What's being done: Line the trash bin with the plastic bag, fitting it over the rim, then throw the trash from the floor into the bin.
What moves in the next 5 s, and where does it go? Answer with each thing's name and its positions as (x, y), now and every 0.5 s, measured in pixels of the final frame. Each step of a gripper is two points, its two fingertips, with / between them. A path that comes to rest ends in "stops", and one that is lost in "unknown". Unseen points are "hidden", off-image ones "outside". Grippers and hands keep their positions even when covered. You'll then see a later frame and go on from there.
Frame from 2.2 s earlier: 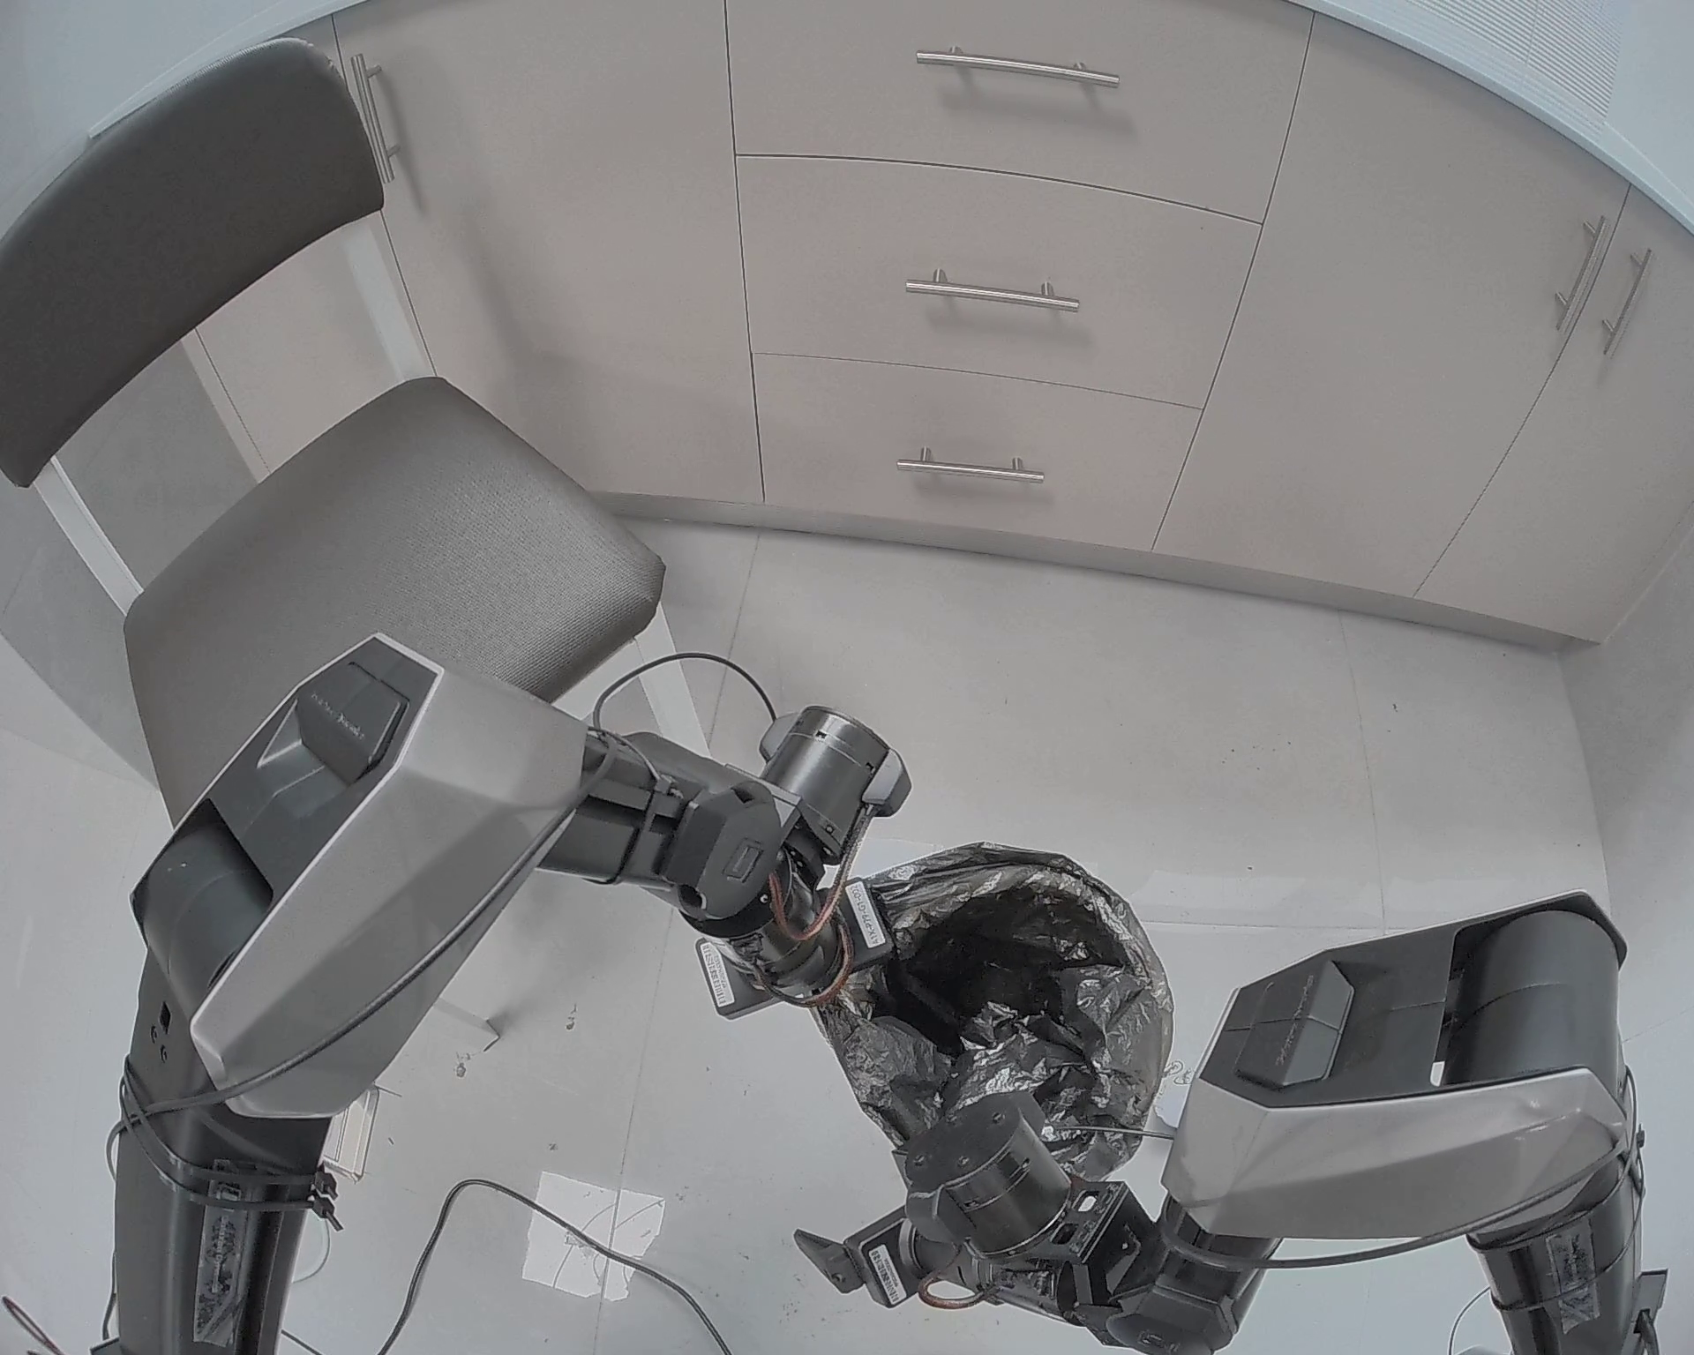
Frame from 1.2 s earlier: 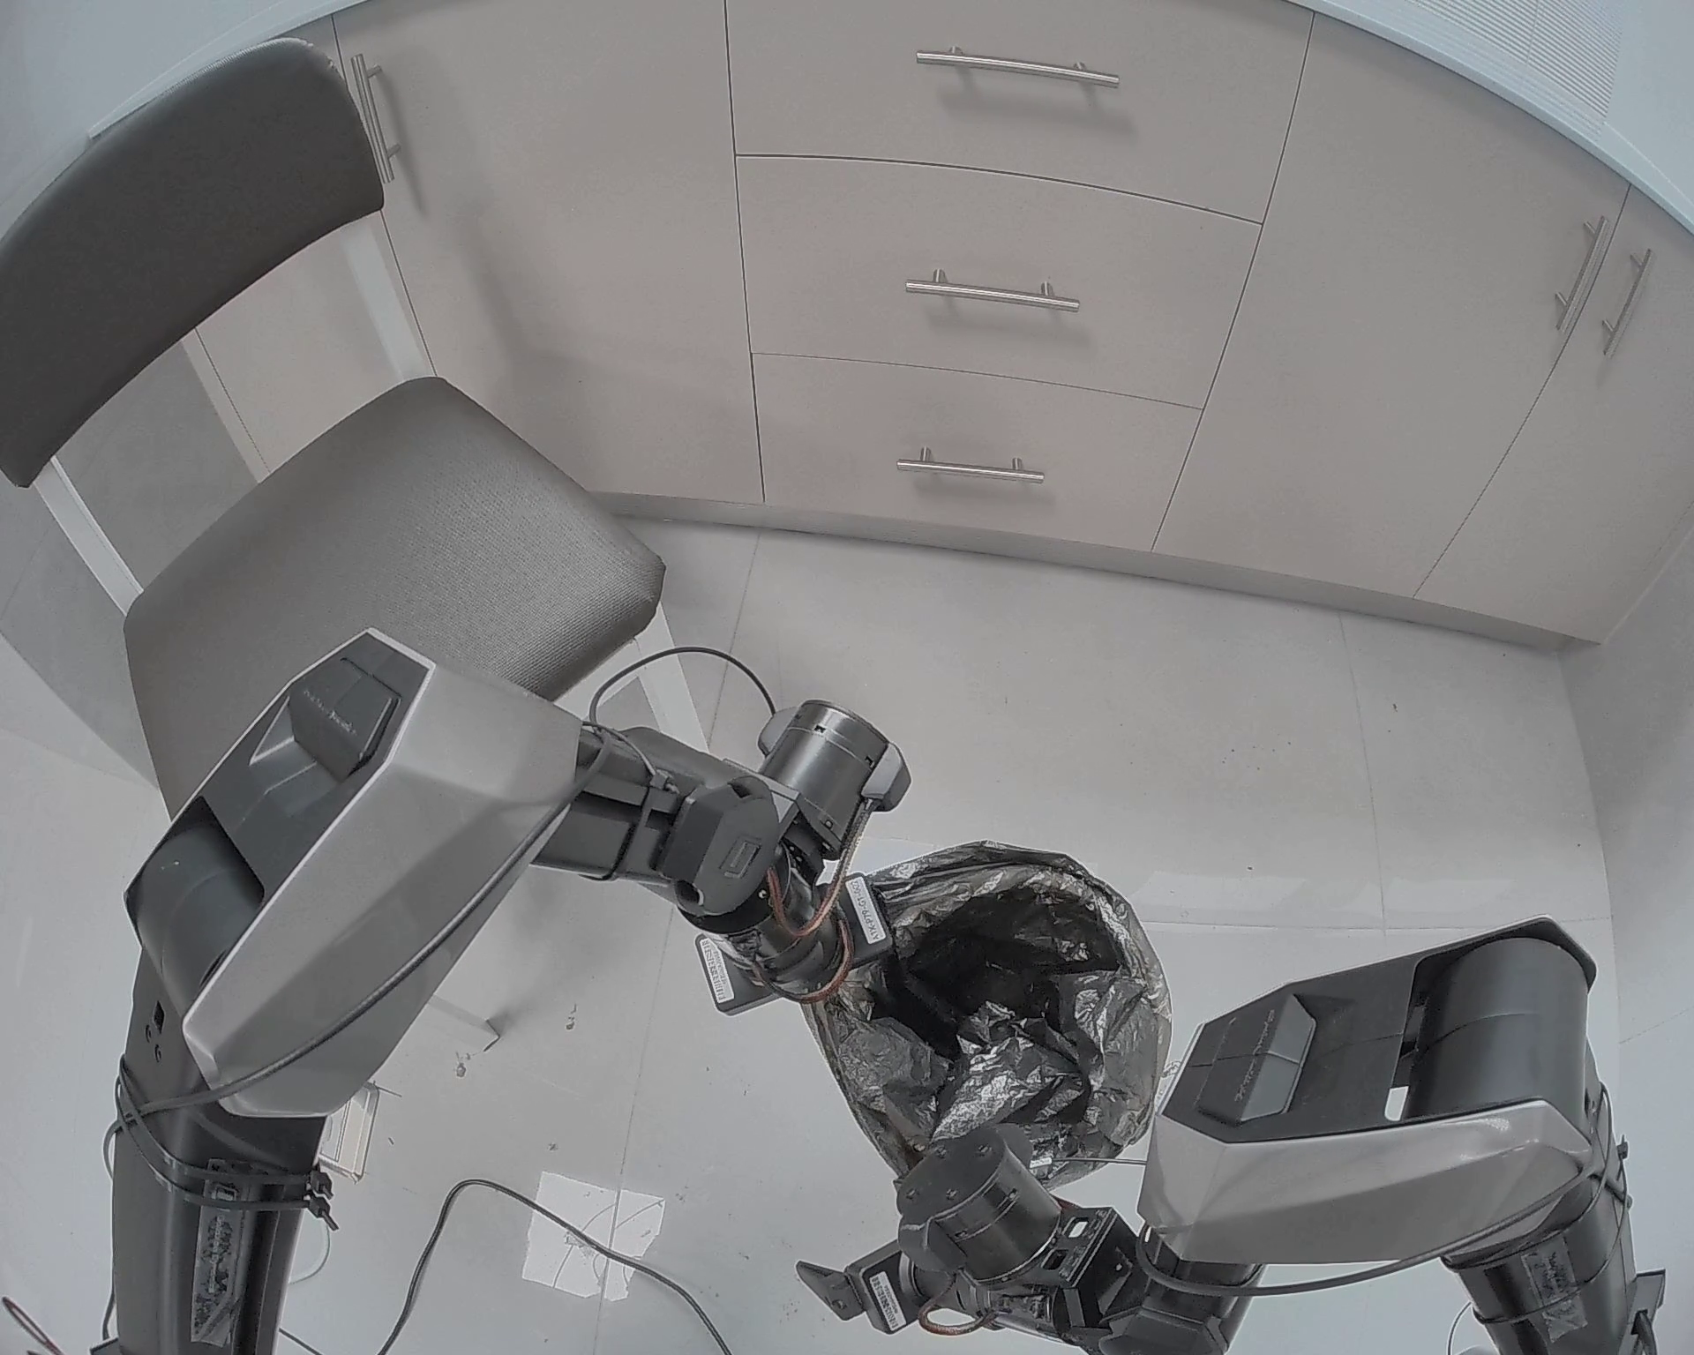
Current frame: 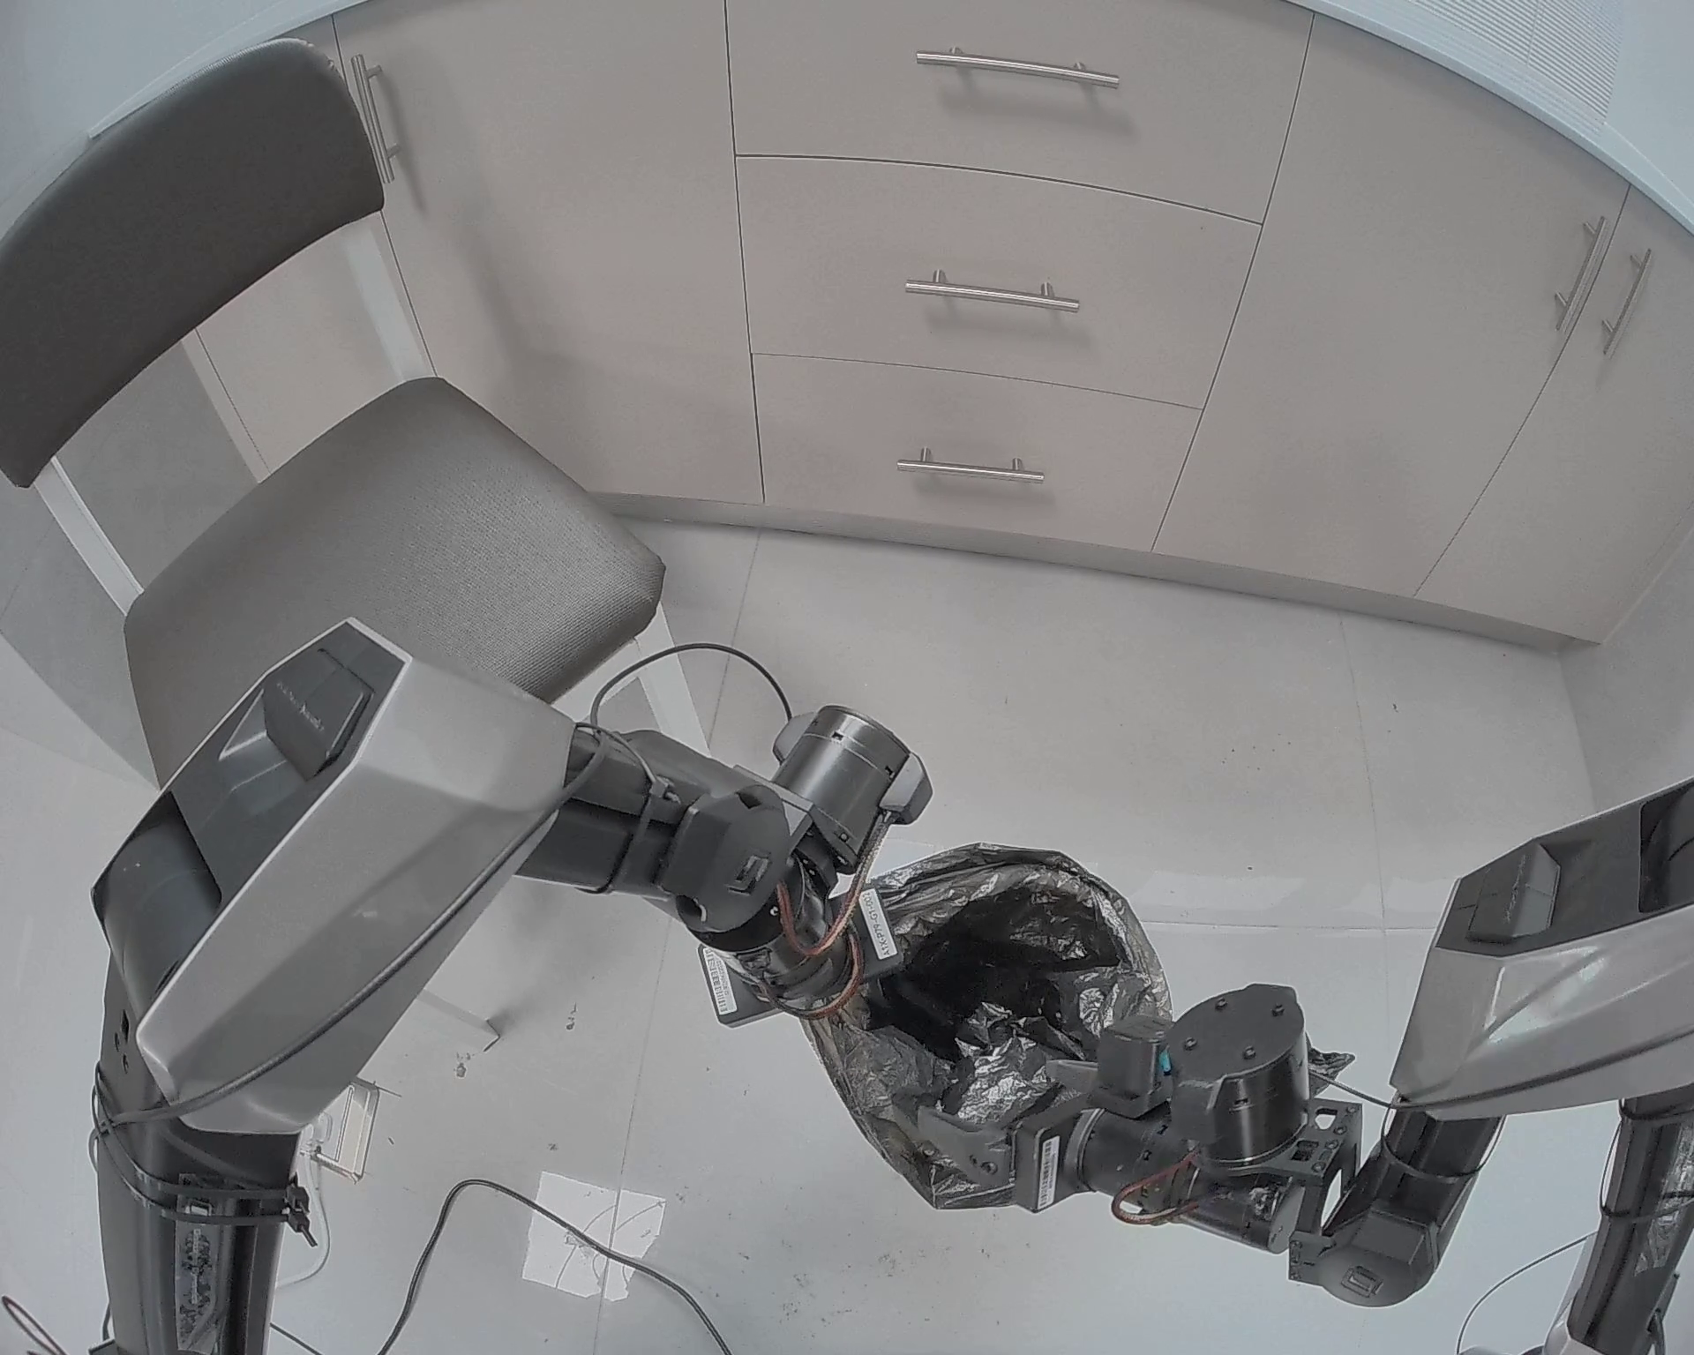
robot's left gripper: (824, 993)/(833, 990) (760, 1046)/(900, 1008) (735, 1072)/(873, 1063) (731, 1074)/(866, 1067) (745, 1062)/(883, 1053) (750, 1058)/(889, 1047) (771, 985)/(925, 970) (753, 772)/(968, 733) (232, 539)/(400, 400) outside outside/(50, 1086)
robot's right gripper: (928, 1115)/(1049, 1068) (960, 1071)/(1078, 1035) (960, 1067)/(1076, 1036) (994, 1045)/(1111, 1013) (1047, 1026)/(1166, 996) (1087, 1020)/(1197, 999) (1091, 1029)/(1201, 1008) (1104, 985)/(1218, 970) (1289, 854)/(1398, 869) (1421, 750)/(1529, 782) (1439, 743)/(1549, 772)

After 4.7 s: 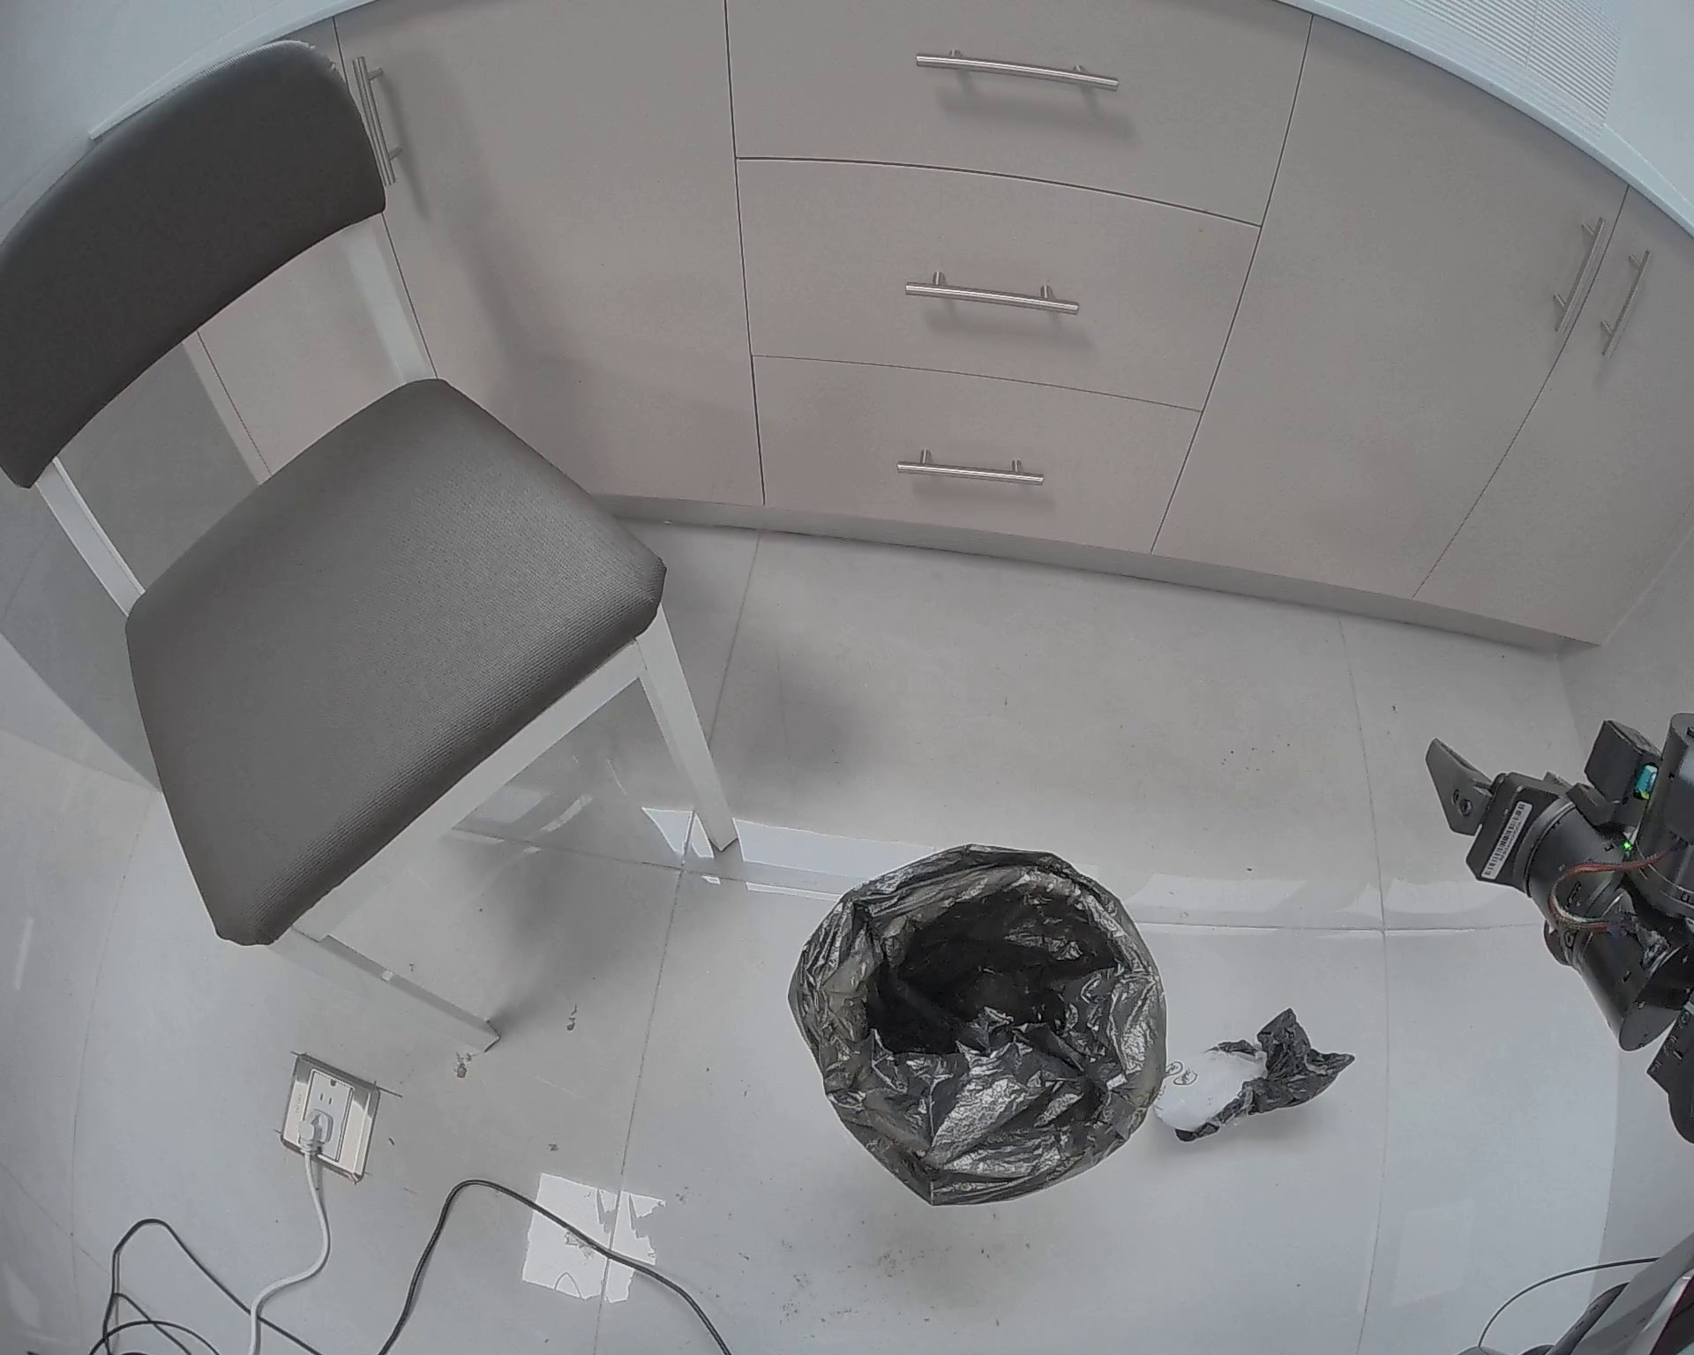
crumpled black and white trash: (1252, 1077) (1252, 1077) (1252, 1077) (1252, 1077) (1252, 1077) (1252, 1077) (1252, 1077) (1252, 1077) (1252, 1091) (1252, 1115) (1249, 1141)
robot's left gripper: outside (31, 1125)/(140, 1152) (74, 1136)/(190, 1194) stops
robot's right gripper: (1439, 745)/(1547, 777) (1431, 744)/(1543, 771) (1364, 739)/(1473, 765) (1306, 748)/(1404, 769) (1255, 827)/(1346, 836) (1243, 882)/(1331, 882) (1236, 944)/(1323, 934) (1229, 1027)/(1317, 1007) (1233, 1078)/(1321, 1052) (1237, 1084)/(1315, 1061) (1287, 1115)/(1291, 1114)

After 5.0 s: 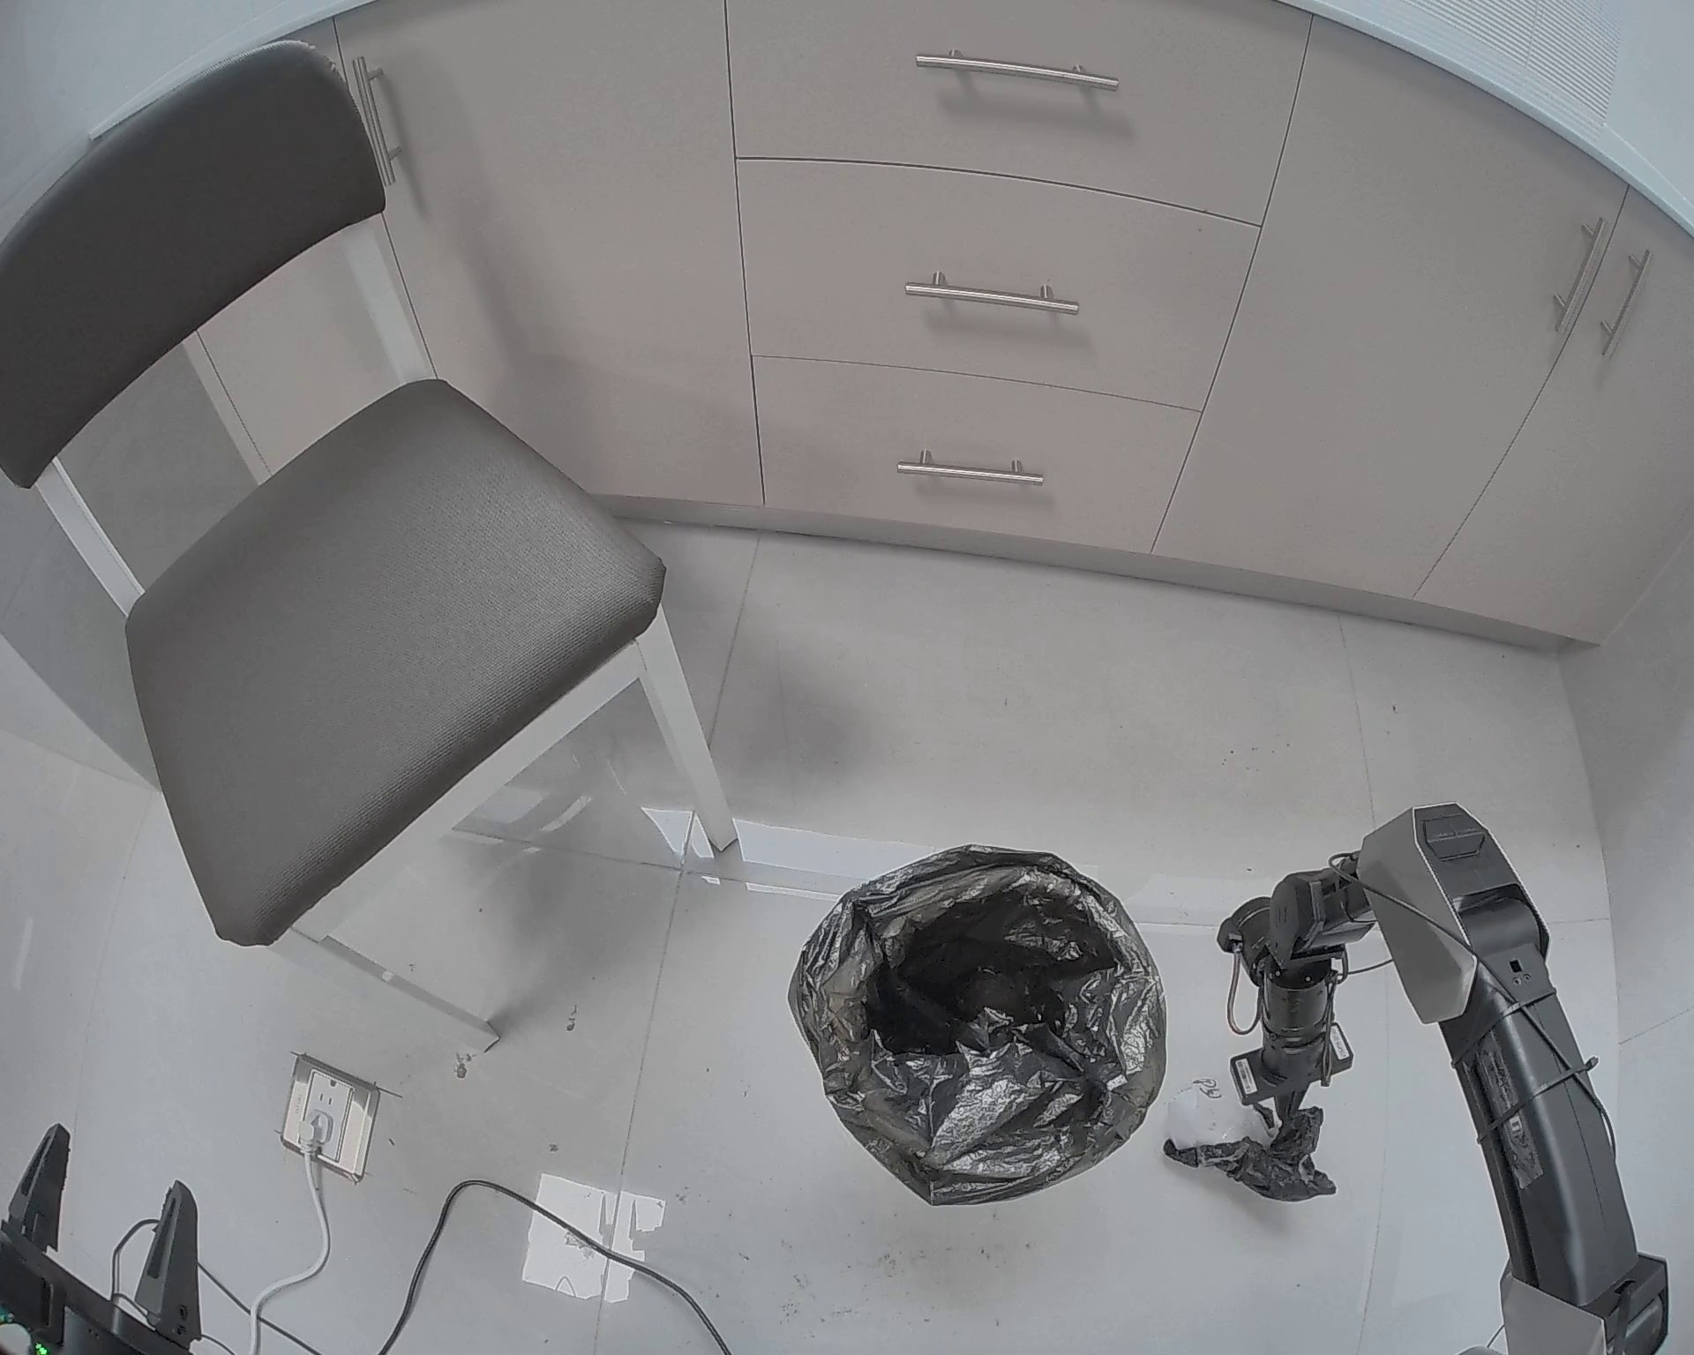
crumpled black and white trash: (1249, 1141) (1247, 1143) (1247, 1143) (1247, 1143) (1245, 1143) (1242, 1143) (1234, 1162) (1277, 1198) (1341, 1219) (1341, 1156) (1294, 1127)
robot's right gripper: (1287, 1115)/(1291, 1114) (1290, 1142)/(1297, 1139) (1241, 1135)/(1332, 1103) (1205, 1157)/(1296, 1116) (1184, 1160)/(1273, 1122) (1174, 1140)/(1263, 1106) (1213, 1125)/(1219, 1123) (1263, 1187)/(1269, 1184) (1314, 1185)/(1321, 1181) (1304, 1098)/(1312, 1094) (1256, 1068)/(1265, 1062)

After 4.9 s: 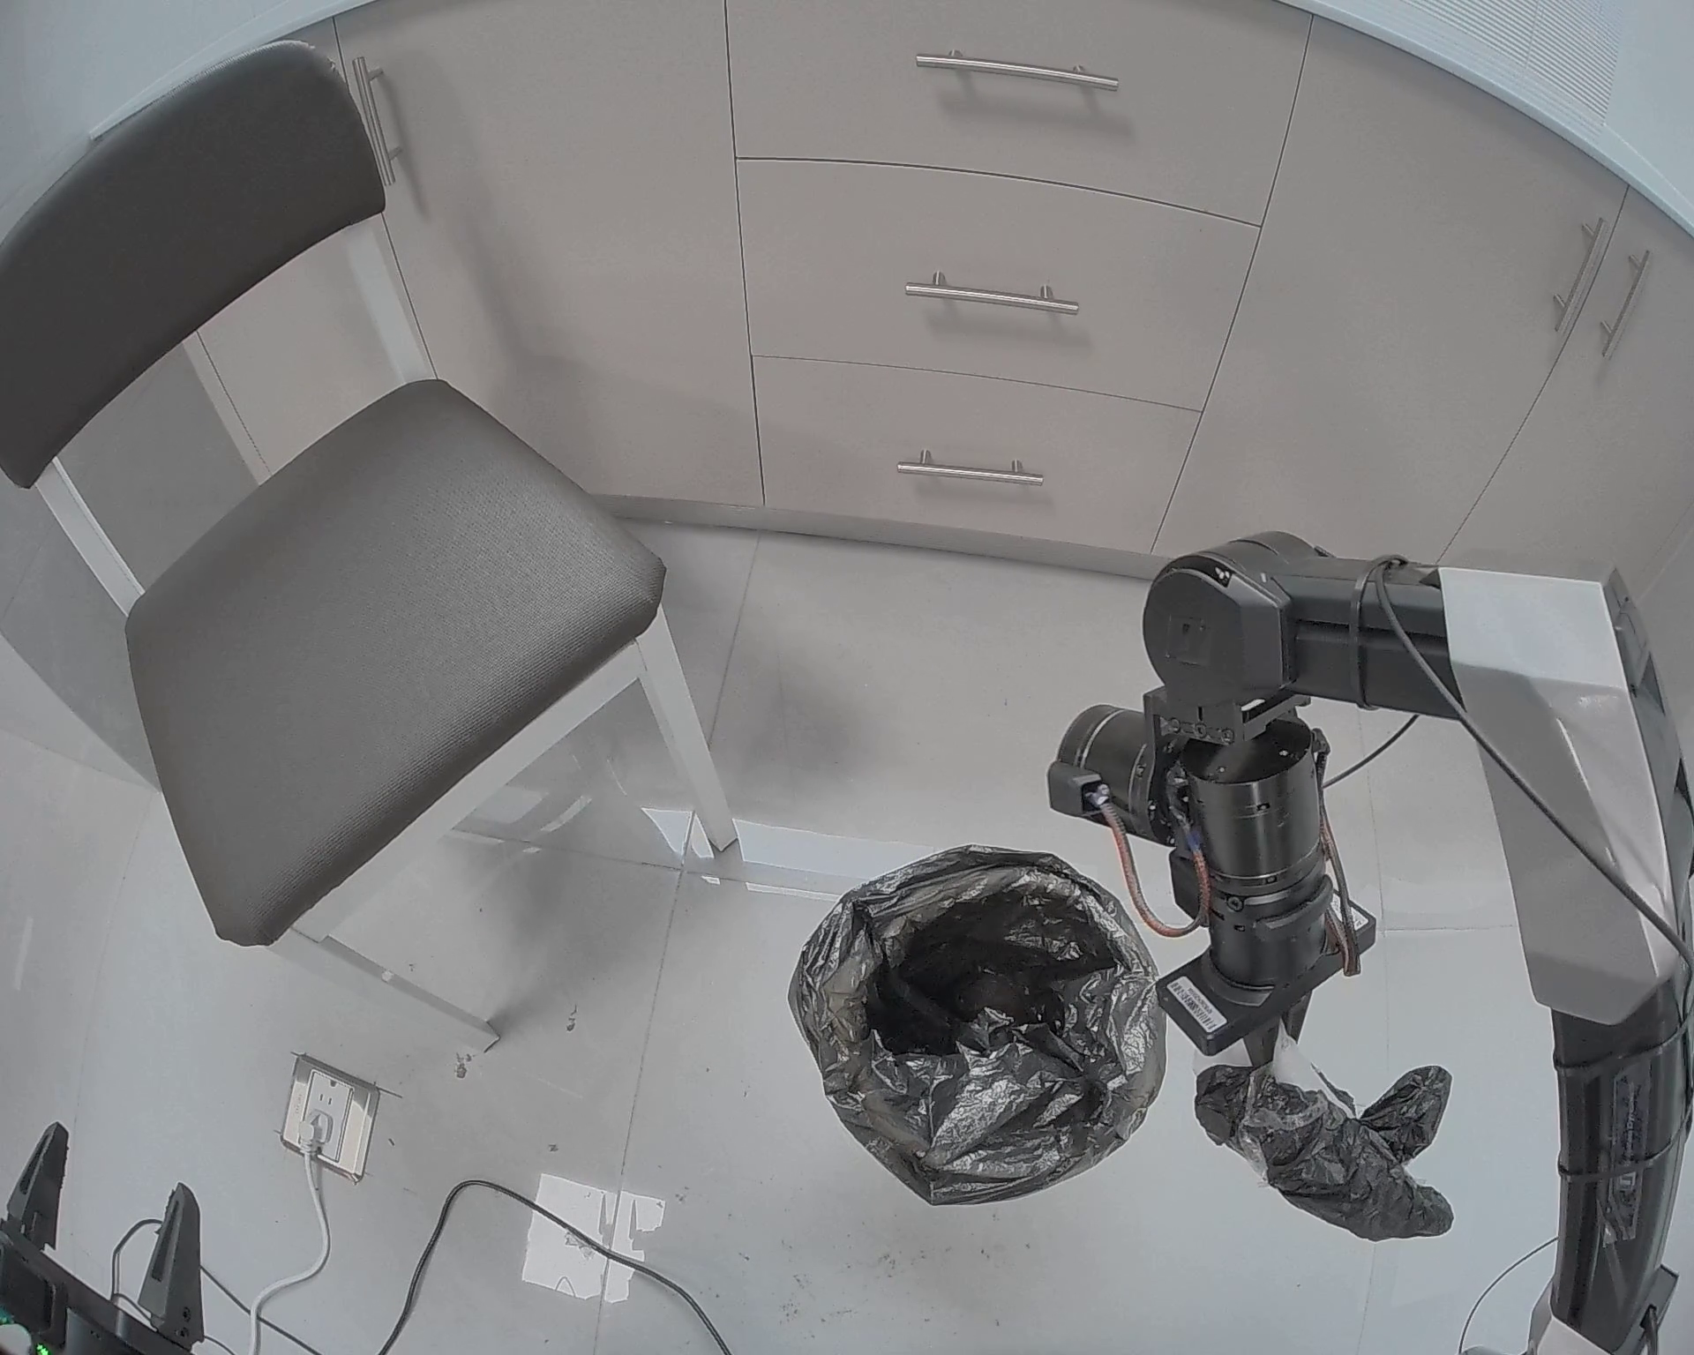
crumpled black and white trash: (1318, 1135) (1196, 1096) (1063, 1062) (1020, 1052) (1010, 1054) (1002, 1058) (1007, 1063) (1008, 1069) (1003, 1067) (995, 1061) (991, 1054)
robot's right gripper: (1268, 1068)/(1276, 1062) (1136, 1003)/(1146, 998) (1011, 951)/(1021, 947) (980, 946)/(989, 942) (928, 980)/(1054, 918) (938, 975)/(1054, 919) (1009, 972)/(1014, 969) (1017, 1003)/(1023, 1001) (1009, 1022)/(1014, 1020) (1009, 1015)/(1014, 1014) (1023, 1023)/(1028, 1022)

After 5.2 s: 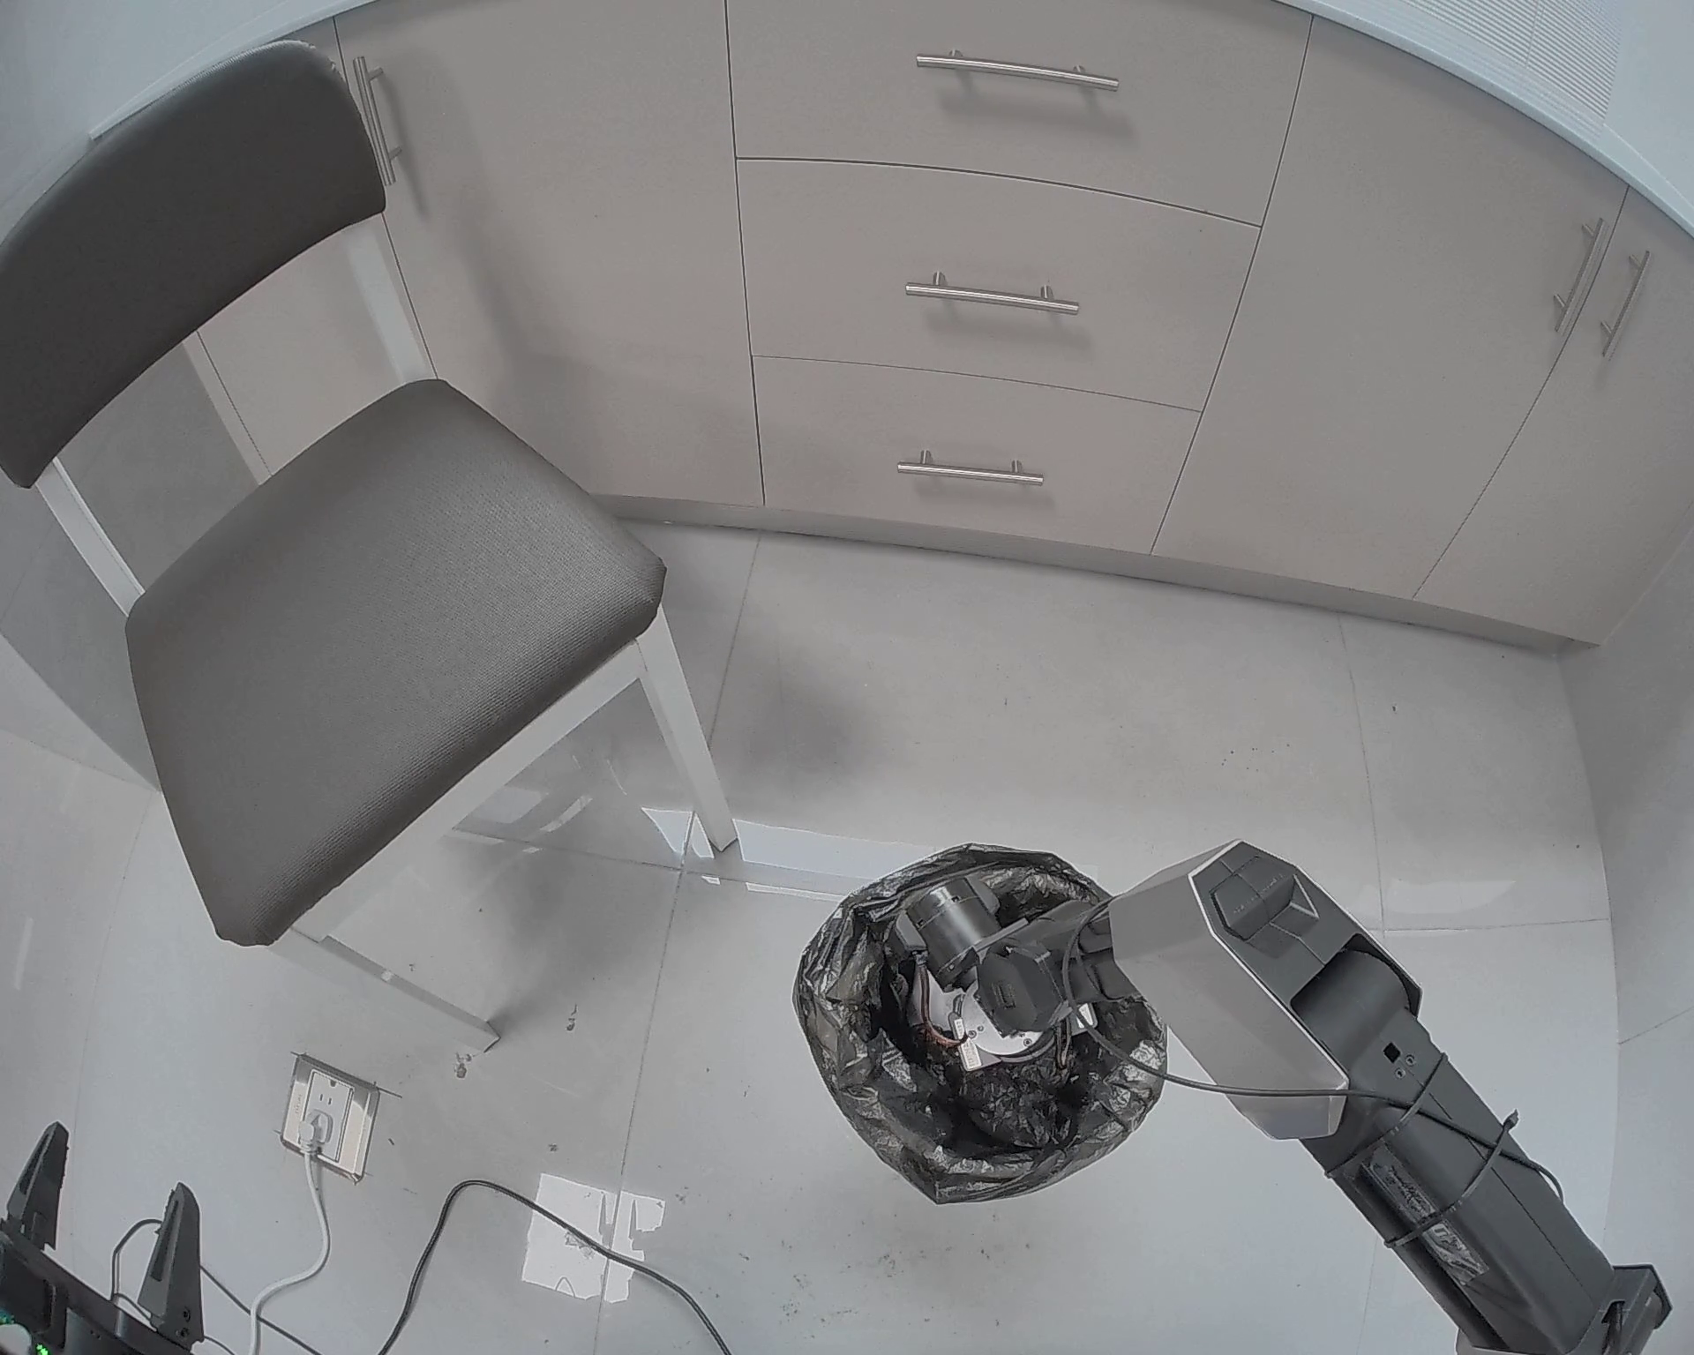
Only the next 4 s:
robot's right gripper: (1030, 1025)/(1034, 1024) (1003, 957)/(1008, 955) (1089, 792)/(1095, 790) (1555, 541)/(1560, 537) outside outside outside outside (1630, 1120)/(1633, 1117)

